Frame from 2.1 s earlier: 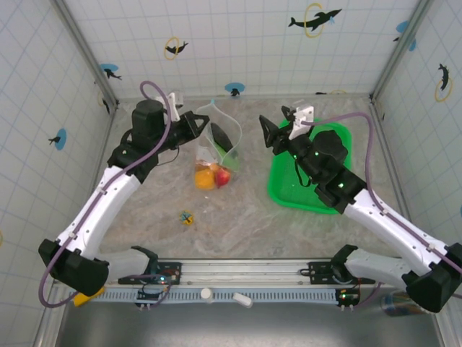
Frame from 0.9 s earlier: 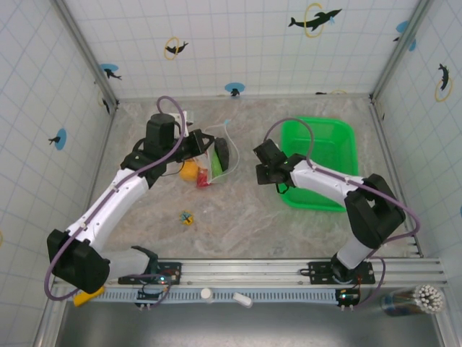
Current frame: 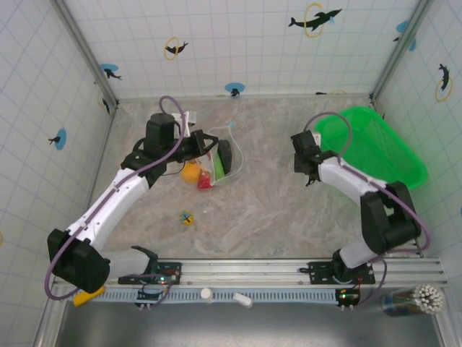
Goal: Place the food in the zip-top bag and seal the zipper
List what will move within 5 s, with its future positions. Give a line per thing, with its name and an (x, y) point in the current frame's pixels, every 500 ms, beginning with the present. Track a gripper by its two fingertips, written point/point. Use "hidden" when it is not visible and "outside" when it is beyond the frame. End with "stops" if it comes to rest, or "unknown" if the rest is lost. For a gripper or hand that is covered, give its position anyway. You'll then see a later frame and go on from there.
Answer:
clear zip-top bag: (215, 159) (223, 169) (229, 179) (234, 186) (238, 191) (248, 175) (262, 157) (263, 173) (261, 179) (259, 184) (257, 184)
orange fruit: (191, 173) (195, 175) (197, 177) hidden hidden hidden hidden hidden hidden (258, 174) (256, 175)
red apple: (205, 180) (209, 185) (210, 189) (210, 191) (212, 192) hidden (263, 171) hidden hidden hidden hidden
dark eggplant: (224, 156) (235, 168) (242, 173) (245, 173) (250, 178) (254, 165) (256, 142) hidden hidden hidden hidden
light green gourd: (218, 167) (224, 180) (228, 188) (230, 192) (233, 197) (243, 185) (262, 173) (273, 189) hidden hidden hidden
brown potato: hidden hidden hidden hidden hidden (240, 154) (269, 142) hidden hidden (247, 175) (244, 176)
robot's left gripper: (217, 140)/(218, 140) (236, 153)/(236, 153) (248, 176)/(248, 176) (258, 183)/(263, 183) (265, 200)/(272, 201) (254, 189)/(263, 192) (206, 145)/(220, 147) (210, 159)/(225, 167) (231, 179)/(239, 195) (247, 182)/(248, 187) (246, 187)/(246, 187)
robot's right gripper: (303, 160)/(317, 161) (280, 160)/(291, 159) (258, 155)/(267, 161) (259, 160)/(267, 167) (261, 163)/(271, 170) (271, 150)/(271, 150) (242, 124)/(243, 124) (252, 178)/(252, 177) (253, 185)/(253, 185) (253, 189)/(253, 189) (257, 193)/(260, 179)

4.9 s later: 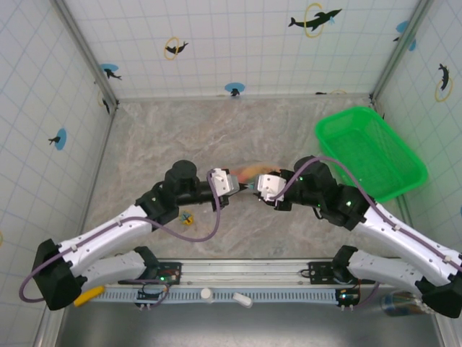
clear zip-top bag: (257, 184) (257, 187) (257, 187) (256, 187) (256, 188) (253, 188) (253, 188) (254, 189) (253, 190) (250, 191) (249, 190)
orange fruit: (256, 174) (255, 179) (255, 179) (254, 180) (254, 181) (252, 181) (251, 181) (253, 182) (255, 183) stops
brown potato: (244, 176) (245, 179) (245, 179) (244, 180) (244, 181) (242, 181) (241, 181) (242, 183) (238, 189) (232, 195) (230, 197)
robot's left gripper: (247, 187)/(247, 187) (245, 184)/(247, 193) (250, 184)/(251, 191) (250, 190)/(250, 190) (250, 188)/(250, 188) (249, 187)/(249, 188) (249, 188)/(249, 188) (247, 188)/(247, 188) (243, 183)/(243, 183) (237, 175)/(237, 175) (232, 172)/(232, 172)
robot's right gripper: (255, 193)/(257, 179) (261, 186)/(261, 185) (259, 189)/(260, 189) (259, 194)/(260, 185) (249, 192)/(250, 184) (245, 192)/(246, 183) (246, 188)/(246, 186) (250, 187)/(250, 185) (258, 184)/(259, 182) (269, 178)/(270, 176) (278, 176)/(279, 174)

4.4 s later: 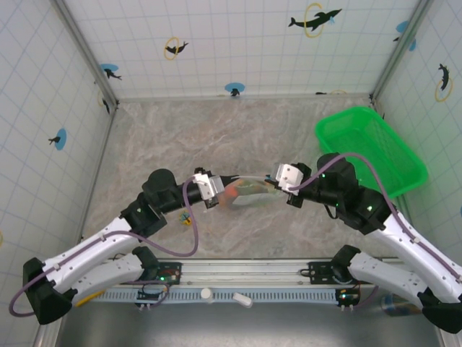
clear zip-top bag: (250, 192) (249, 191) (248, 190) (246, 189) (245, 189) (247, 191) (249, 190) (253, 190) (250, 194) (246, 184) (243, 176)
orange fruit: (256, 184) (256, 185) (256, 185) (256, 186) (251, 191) (248, 199) (252, 199) (262, 199) (263, 226) (259, 218) (255, 206)
red apple: hidden hidden hidden (261, 187) (258, 192) hidden hidden hidden (271, 223) (266, 208) (262, 194)
dark eggplant: (238, 201) (235, 202) (233, 202) (231, 203) (224, 207) (221, 211) (223, 209) (231, 212) (234, 222) (230, 207) (227, 192)
light green gourd: (261, 200) (259, 201) (257, 203) (255, 204) (249, 209) (247, 215) (249, 214) (258, 216) (259, 227) (252, 210) (246, 193)
brown potato: (232, 194) (230, 196) (228, 198) (225, 200) (221, 206) (219, 211) (222, 210) (231, 212) (235, 227) (233, 220) (230, 210)
robot's left gripper: (238, 176)/(238, 176) (233, 172)/(233, 172) (230, 169)/(230, 169) (226, 166)/(226, 166) (222, 163)/(222, 163) (218, 162)/(218, 162) (218, 162)/(218, 163) (219, 163)/(219, 163) (220, 162)/(220, 162) (214, 143)/(214, 143) (215, 136)/(215, 136)
robot's right gripper: (267, 180)/(268, 178) (277, 176)/(277, 174) (281, 175)/(282, 174) (286, 175)/(287, 173) (292, 176)/(293, 174) (298, 177)/(299, 175) (304, 179)/(305, 177) (308, 178)/(310, 176) (302, 172)/(303, 170) (283, 146)/(284, 146) (278, 131)/(294, 125)

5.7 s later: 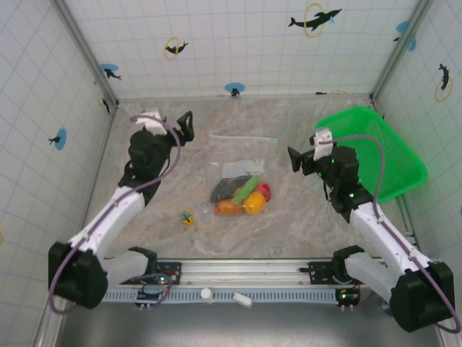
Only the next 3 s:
robot's left gripper: (167, 116)/(191, 113) (137, 185)/(160, 179) stops
robot's right gripper: (289, 147)/(315, 137) (310, 183)/(335, 181) (317, 180)/(341, 181) stops

